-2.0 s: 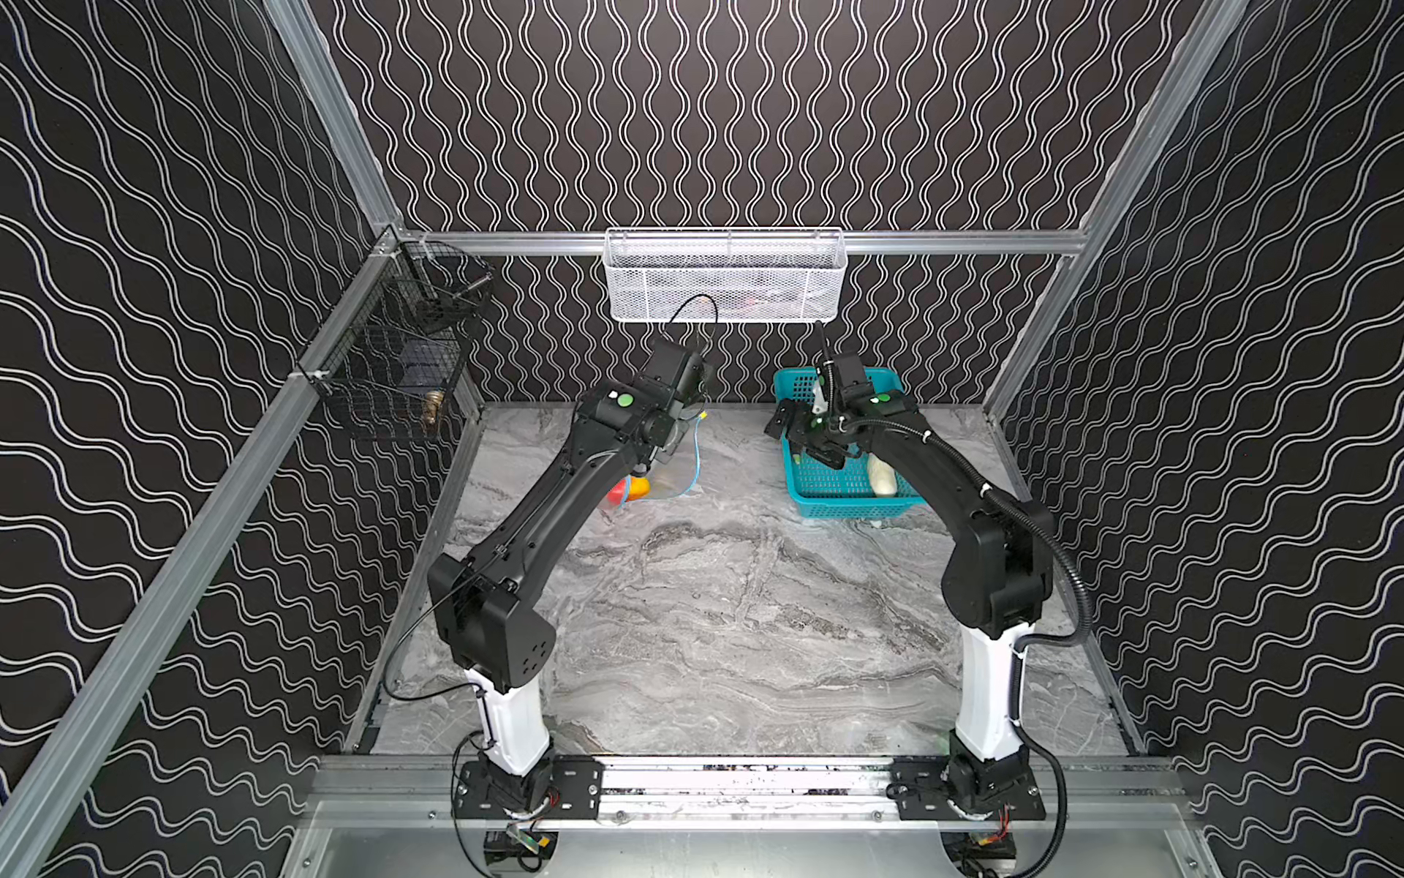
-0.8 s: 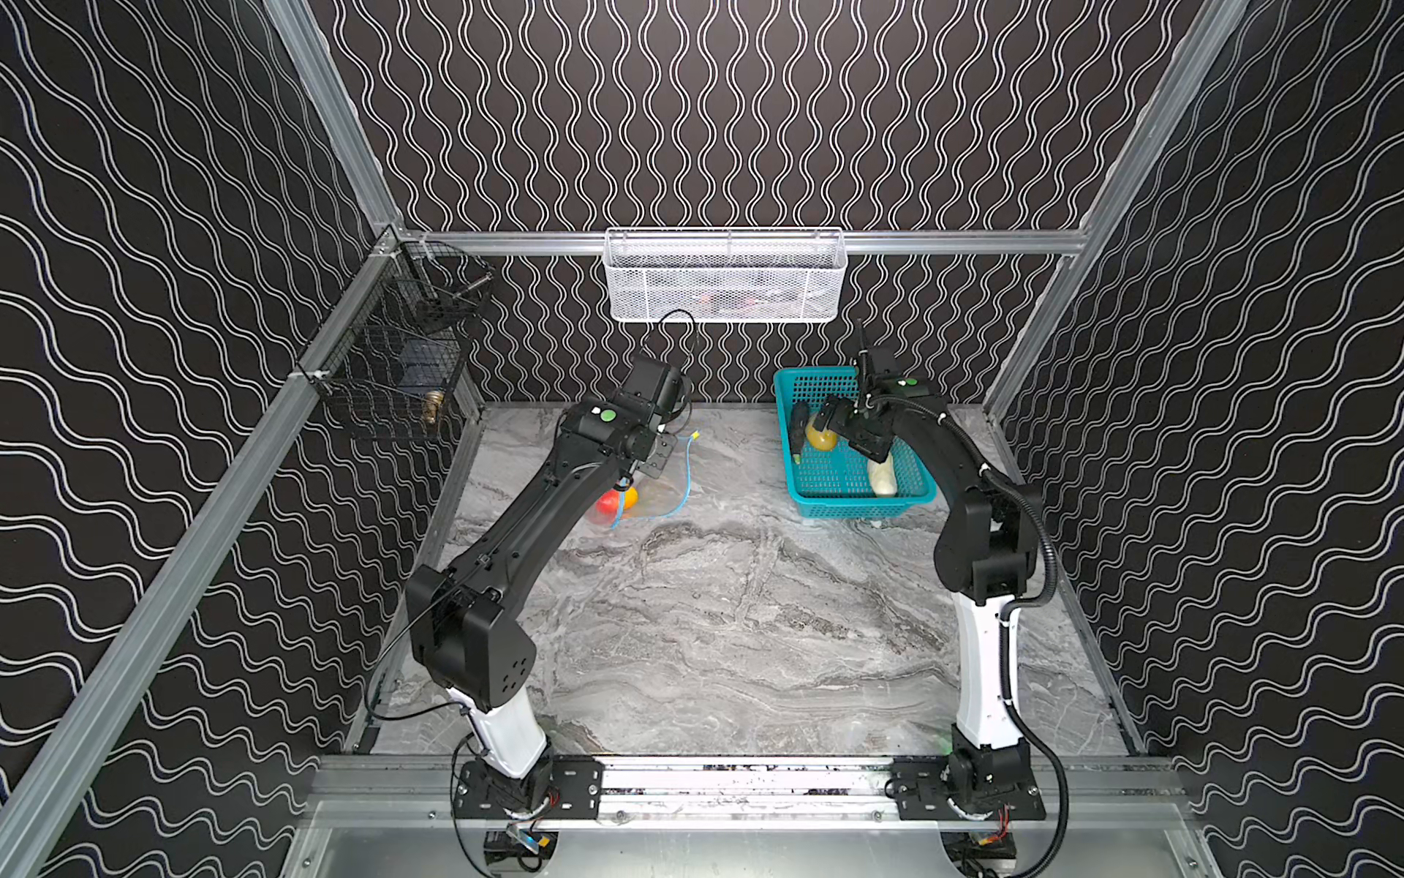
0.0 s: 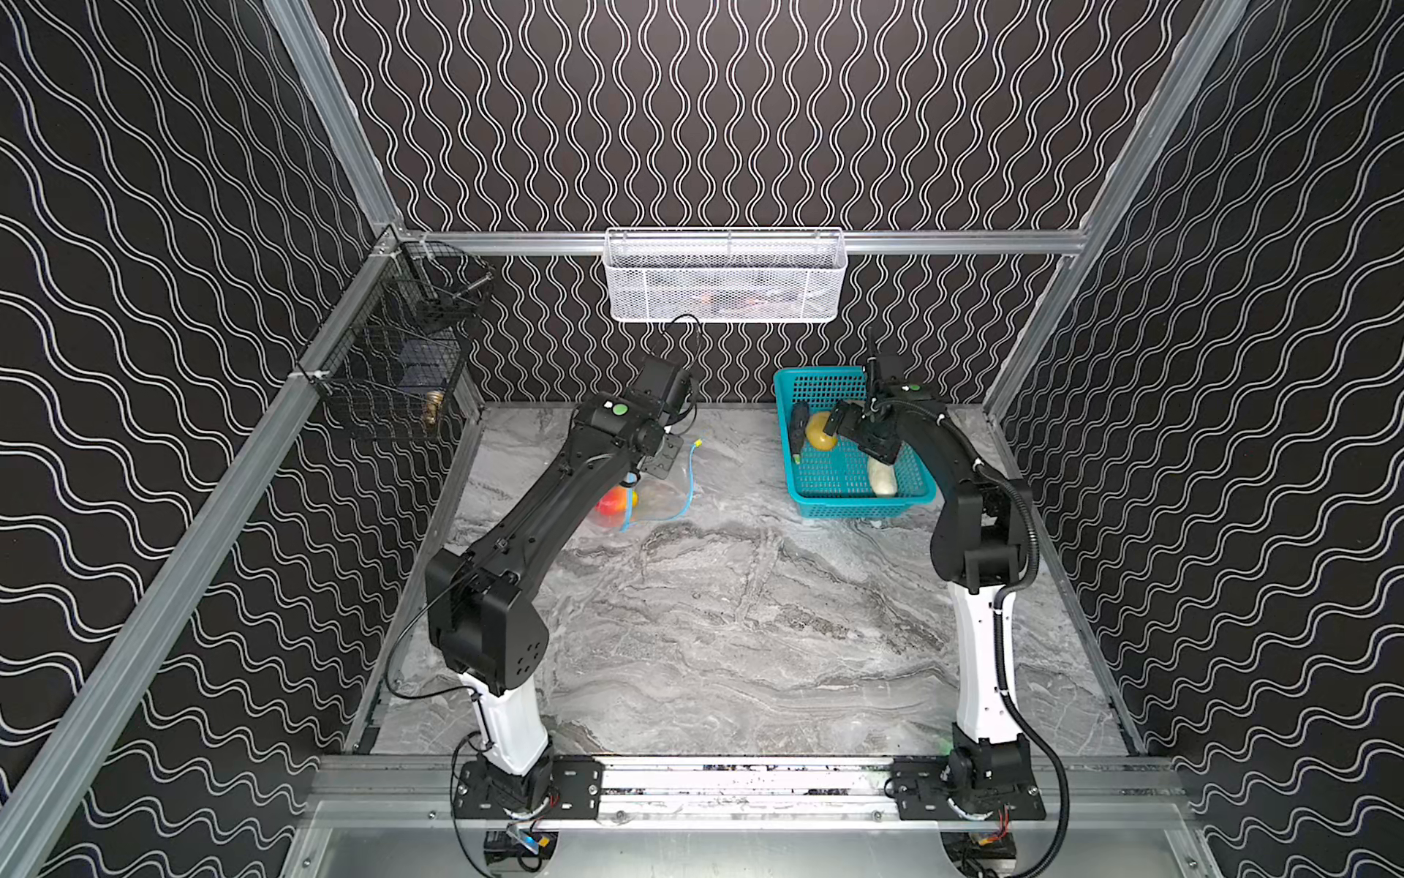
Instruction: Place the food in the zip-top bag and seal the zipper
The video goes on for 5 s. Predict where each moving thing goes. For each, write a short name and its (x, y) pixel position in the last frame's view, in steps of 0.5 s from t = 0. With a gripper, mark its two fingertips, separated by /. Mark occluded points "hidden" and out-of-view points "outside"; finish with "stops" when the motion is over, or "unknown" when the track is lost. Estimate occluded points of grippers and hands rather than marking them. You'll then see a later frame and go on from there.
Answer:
yellow mango: (820, 435) (820, 435) (822, 435) (825, 437) hidden hidden hidden (809, 433) (808, 458) (811, 484) (807, 502)
yellow-brown potato: hidden hidden hidden hidden (851, 399) hidden hidden hidden (845, 410) (850, 420) (849, 431)
right gripper: (827, 426)/(858, 450) (820, 421)/(851, 448) (813, 422)/(843, 448) (812, 424)/(841, 449) (814, 424)/(842, 452) (813, 419)/(841, 451) (812, 414)/(839, 451) (813, 416)/(839, 455) (818, 438)/(842, 472) (826, 466)/(850, 495) (812, 463)/(840, 488)

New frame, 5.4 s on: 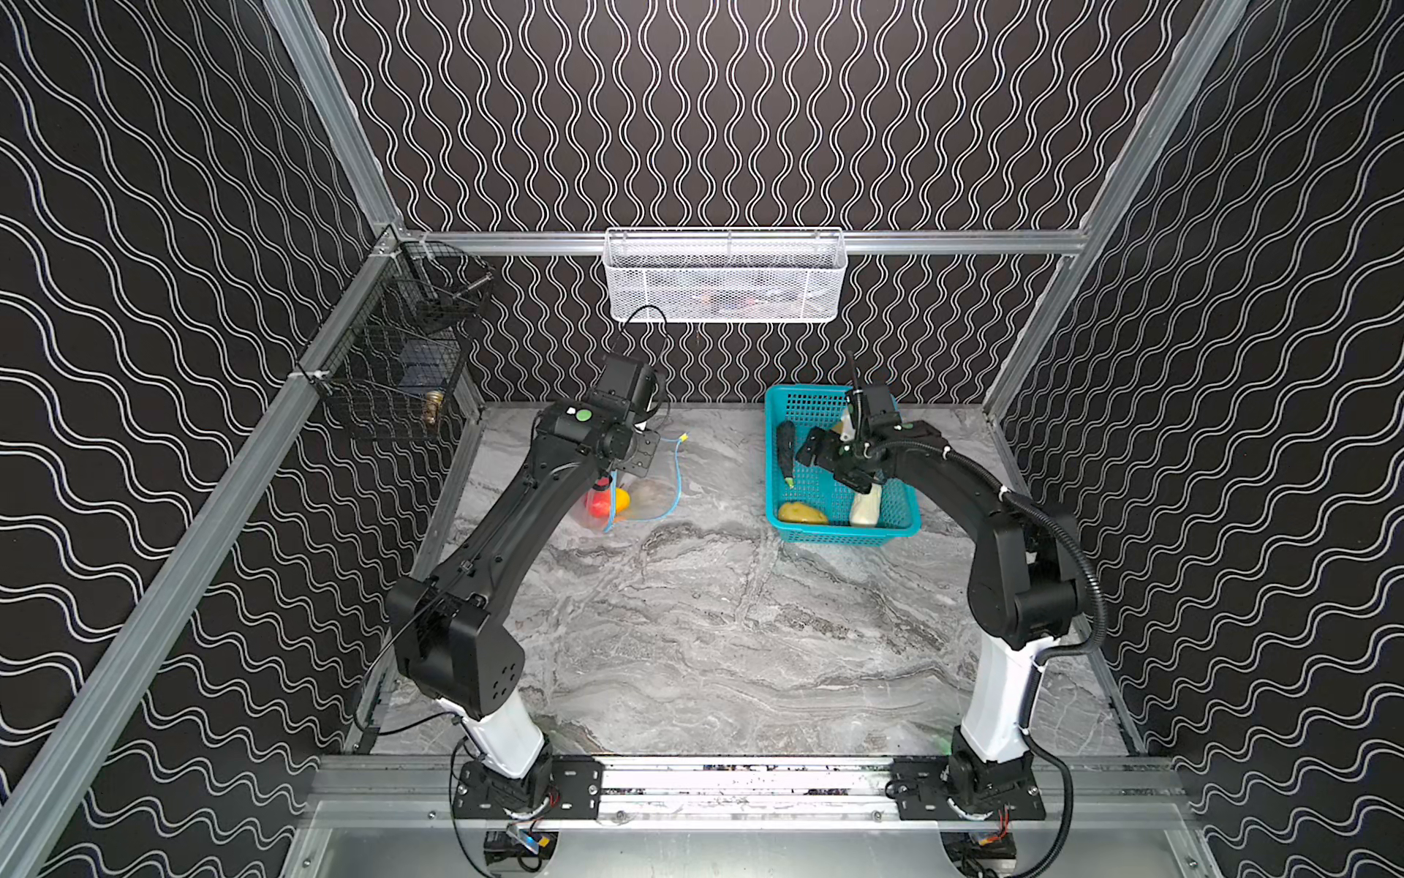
yellow mango: (803, 514) (803, 514) (805, 514) (816, 514) (819, 514) (825, 511) (820, 485) (817, 466) (811, 451) (786, 438) (743, 434)
right gripper: (798, 457)/(831, 479) (801, 489)/(842, 496) (790, 516)/(831, 514) (794, 516)/(840, 518) (799, 513)/(843, 516) (807, 500)/(845, 509) (806, 468)/(840, 486) (804, 446)/(837, 470) (799, 429)/(831, 456) (774, 416)/(805, 445) (731, 414)/(761, 442)

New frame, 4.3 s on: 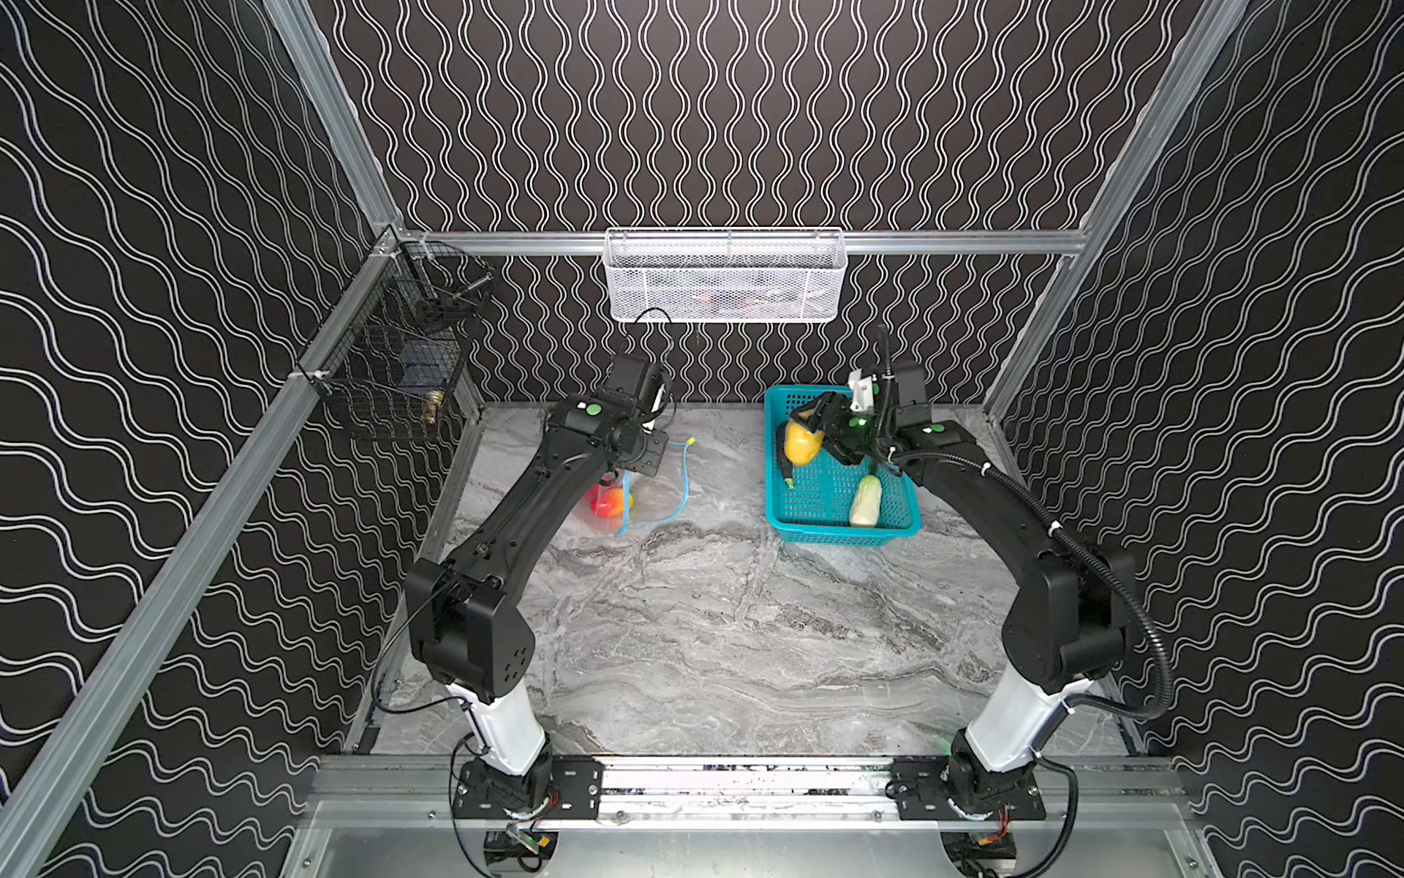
yellow mango: (803, 439) (760, 435) (720, 434) (691, 444) (677, 464) (663, 474) (651, 485) (645, 489) (638, 493) stops
left gripper: (625, 470)/(632, 470) (633, 465)/(639, 465) (639, 460)/(646, 460) (643, 453)/(650, 453) (645, 449)/(652, 449) (643, 449)/(650, 449) (639, 451)/(645, 451) (634, 453)/(641, 453) stops
right gripper: (792, 417)/(823, 446) (748, 415)/(779, 443) (706, 414)/(737, 443) (678, 425)/(706, 452) (668, 445)/(691, 468) (659, 446)/(679, 468) (668, 441)/(687, 460) (698, 440)/(721, 458) (728, 439)/(754, 456) (760, 440)/(790, 455) (796, 443)/(828, 458)

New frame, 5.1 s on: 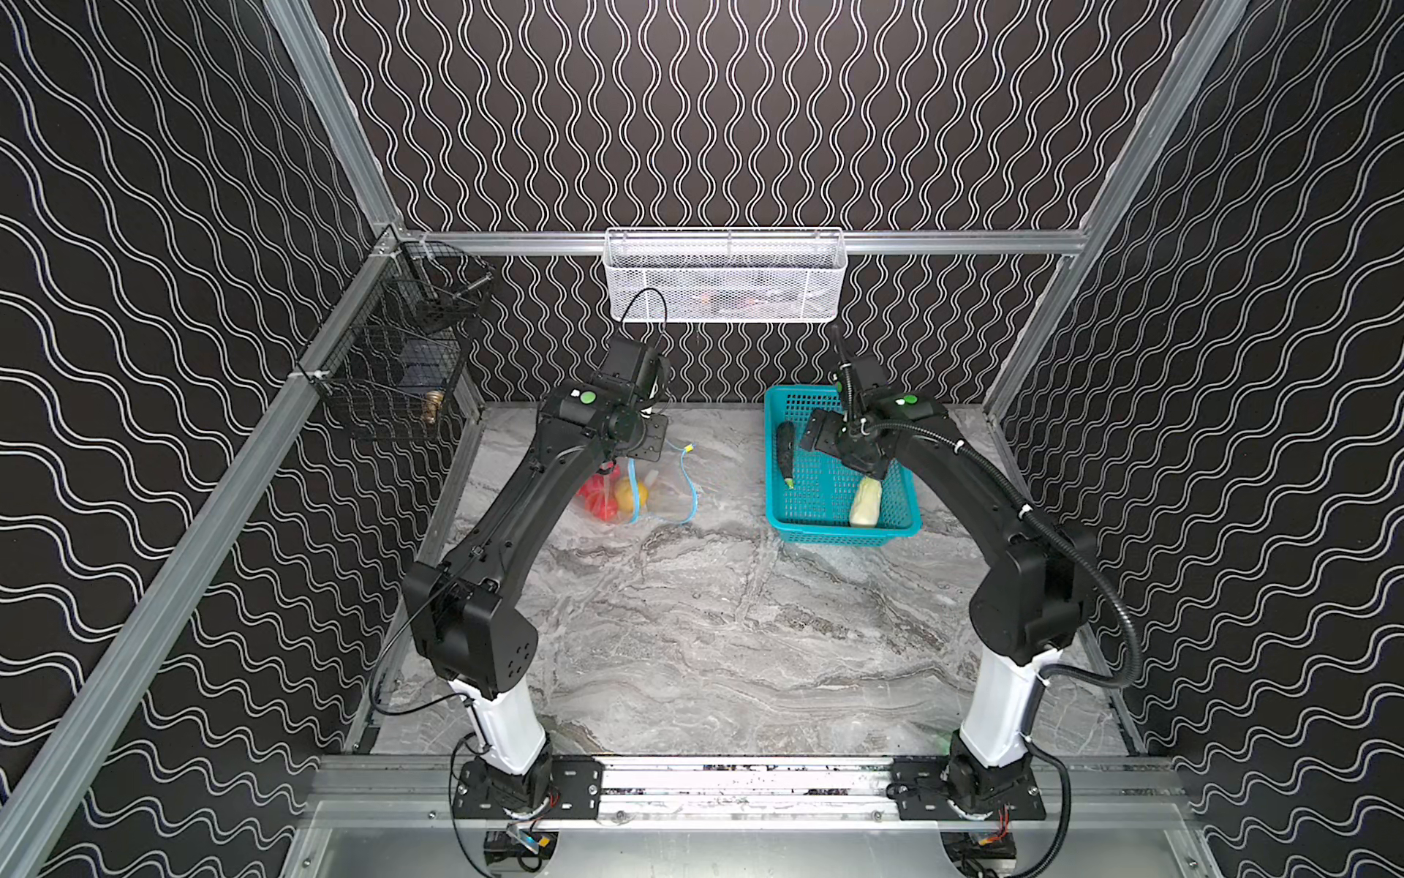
white radish with green leaves: (871, 483) (871, 483) (871, 483) (869, 483) (862, 483) (858, 474) (855, 448) (850, 421) (842, 399) (802, 394) (761, 389)
right gripper: (803, 443)/(836, 459) (817, 453)/(855, 470) (831, 463)/(874, 481) (834, 469)/(879, 490) (835, 475)/(876, 495) (841, 462)/(872, 486) (844, 437)/(871, 464) (840, 416)/(866, 444) (827, 404)/(853, 430) (785, 398)/(808, 429) (743, 392)/(762, 427)

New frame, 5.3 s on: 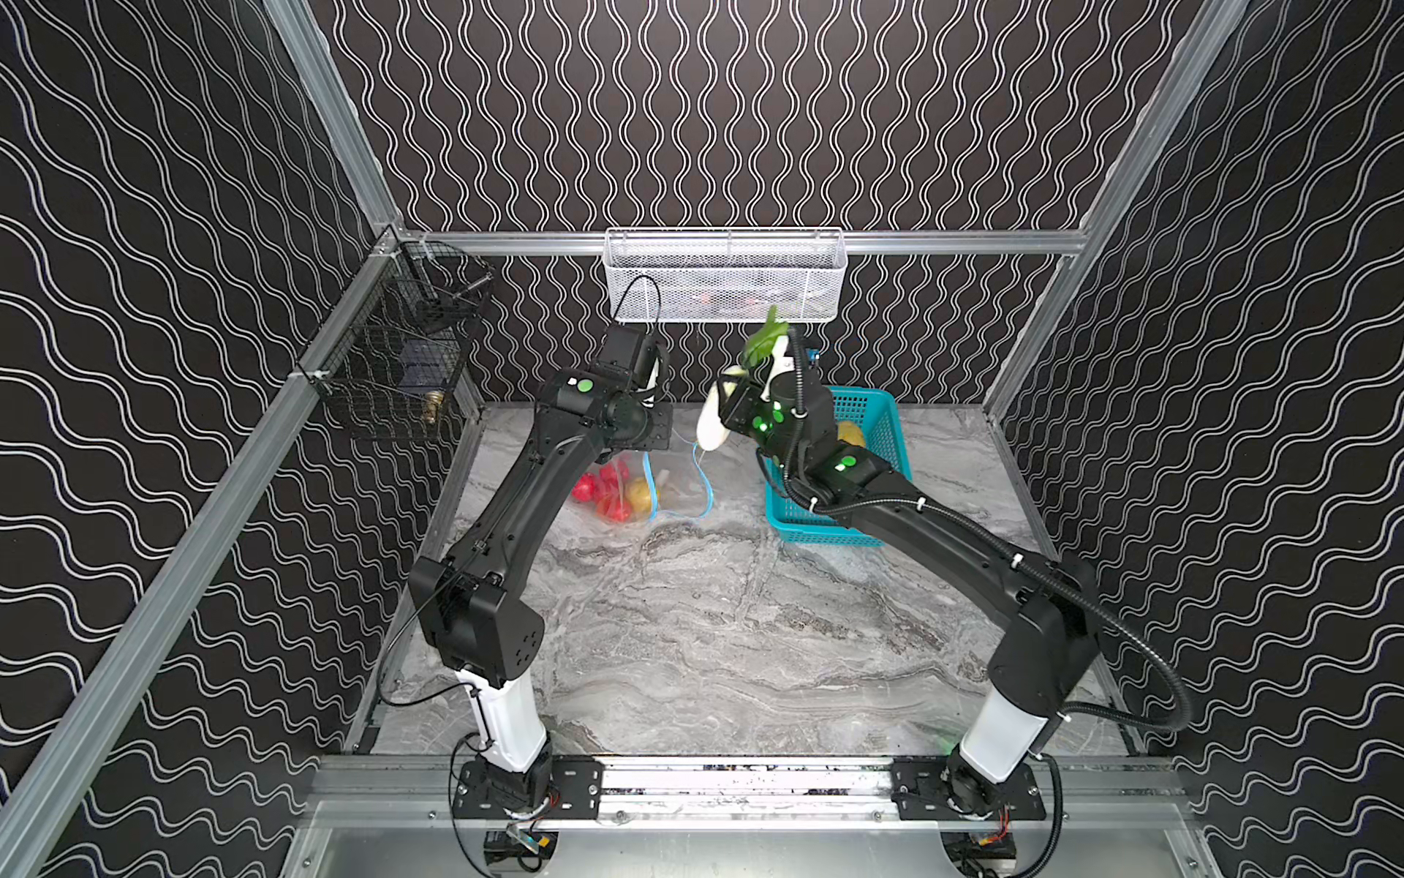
yellow mango: (641, 496) (641, 495) (641, 494) (640, 494) (635, 496) (634, 498) (634, 500) (630, 509) (621, 520) stops
white radish with green leaves: (737, 386) (718, 400) (698, 415) (678, 429) (660, 447) (655, 459) (654, 470) (654, 481) stops
red-orange peach: (616, 507) (616, 507) (615, 507) (614, 507) (611, 505) (610, 501) (610, 497) (605, 508) (589, 531) stops
red round fruit: (584, 489) (585, 489) (587, 489) (588, 489) (588, 488) (584, 486) (580, 483) (574, 497) (571, 518) stops
red round fruit: (608, 489) (608, 488) (609, 486) (610, 484) (612, 481) (609, 477) (604, 473) (600, 486) (599, 504) (595, 511) (592, 514)
right gripper: (717, 389)/(735, 426) (699, 407)/(714, 443) (680, 425)/(694, 460) (661, 442)/(675, 478) (644, 460)/(661, 497) (640, 464)/(659, 494) (639, 465)/(660, 487) (640, 467)/(660, 490) (644, 461)/(659, 486) (654, 447)/(667, 474) (668, 437)/(682, 463)

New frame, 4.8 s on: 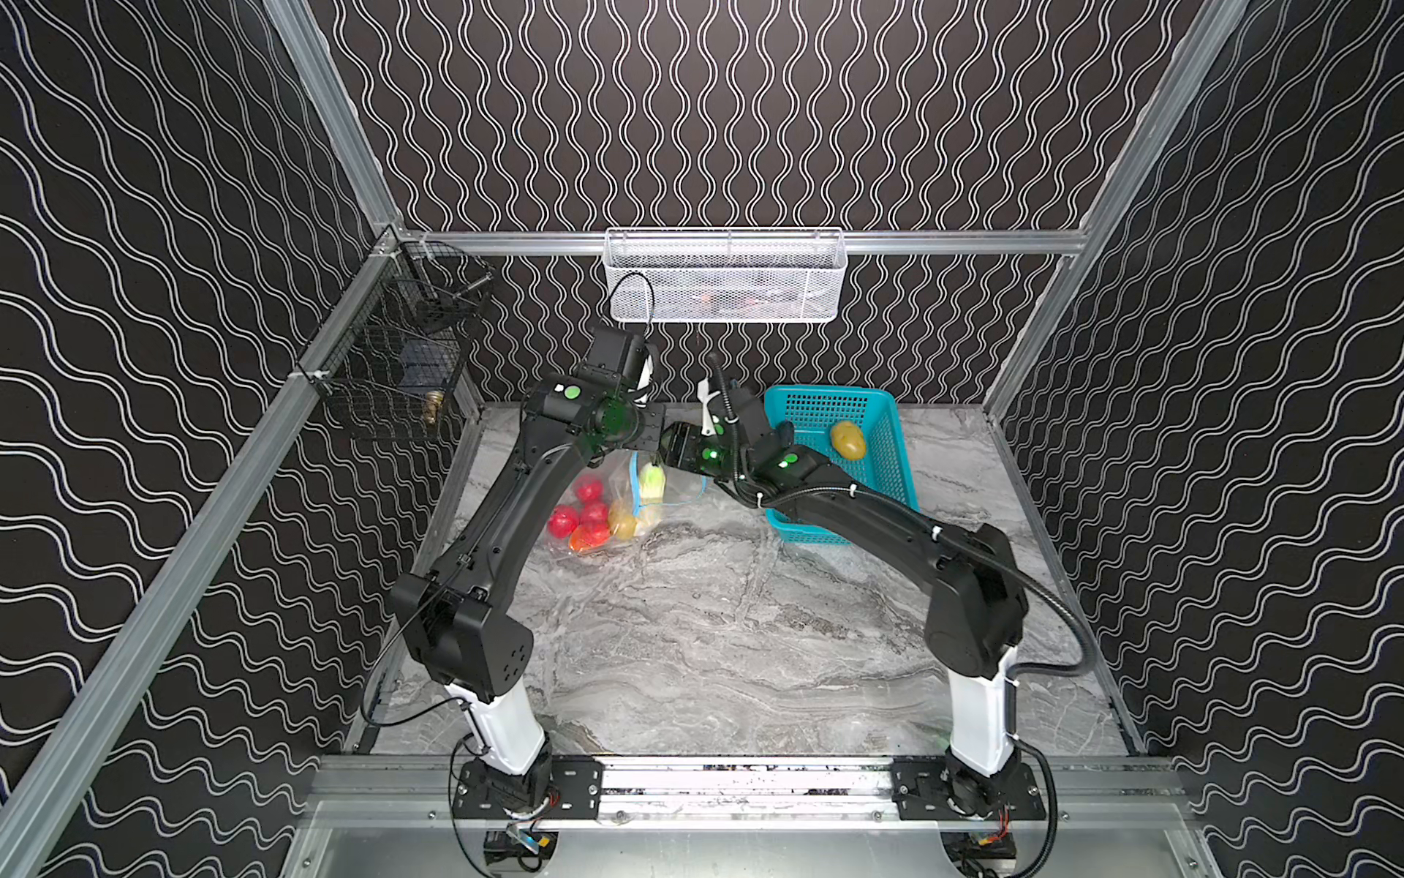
right gripper: (660, 439)/(673, 465) (679, 434)/(695, 461) (706, 431)/(728, 455) (739, 429)/(766, 448) (772, 426)/(807, 441) (788, 426)/(827, 443) (794, 426)/(836, 441) (807, 430)/(853, 441) (815, 436)/(860, 444) (822, 440)/(861, 447) (828, 441)/(860, 449)

